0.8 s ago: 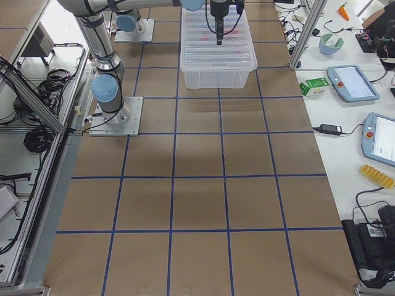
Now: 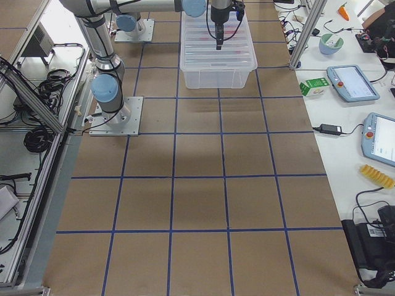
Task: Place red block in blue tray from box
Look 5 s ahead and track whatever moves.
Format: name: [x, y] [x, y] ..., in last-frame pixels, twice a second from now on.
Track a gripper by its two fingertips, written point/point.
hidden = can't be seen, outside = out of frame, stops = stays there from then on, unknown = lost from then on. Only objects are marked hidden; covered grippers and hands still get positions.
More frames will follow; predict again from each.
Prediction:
clear plastic box lid: [217, 36] [217, 38] [217, 41] [218, 47] [218, 56] [219, 60] stops
robot's left gripper: outside outside outside outside outside outside outside/[210, 4] [206, 13]/[207, 20] [202, 23]/[204, 31] [201, 31]/[203, 38] [203, 34]/[205, 41]
robot's right gripper: [218, 42]/[219, 54] [219, 61]/[220, 73] [220, 69]/[221, 81] [222, 83]/[224, 96] [224, 93]/[224, 107] [224, 98]/[224, 112] [225, 89]/[225, 103] [221, 57]/[222, 70] [218, 38]/[218, 50] [216, 36]/[216, 48] [217, 35]/[217, 48]

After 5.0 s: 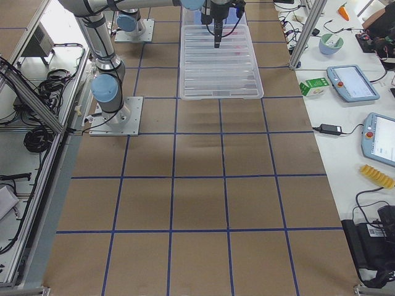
clear plastic box lid: [219, 60] [219, 60] [219, 60] [219, 60] [219, 60] [219, 60] [219, 60] [219, 57] [218, 49] [218, 44] [217, 39]
robot's left gripper: [203, 34]/[205, 41] [205, 35]/[206, 37] [210, 16]/[211, 19] outside outside [211, 8]/[211, 10] [211, 9]/[211, 12] outside outside outside outside
robot's right gripper: [217, 35]/[217, 48] [216, 36]/[216, 48] [213, 37]/[213, 49] [214, 38]/[214, 51] [219, 65]/[221, 80] [214, 91]/[215, 107] [212, 103]/[213, 118] [212, 101]/[213, 116] [213, 90]/[214, 104] [213, 76]/[213, 89] [214, 71]/[213, 84]

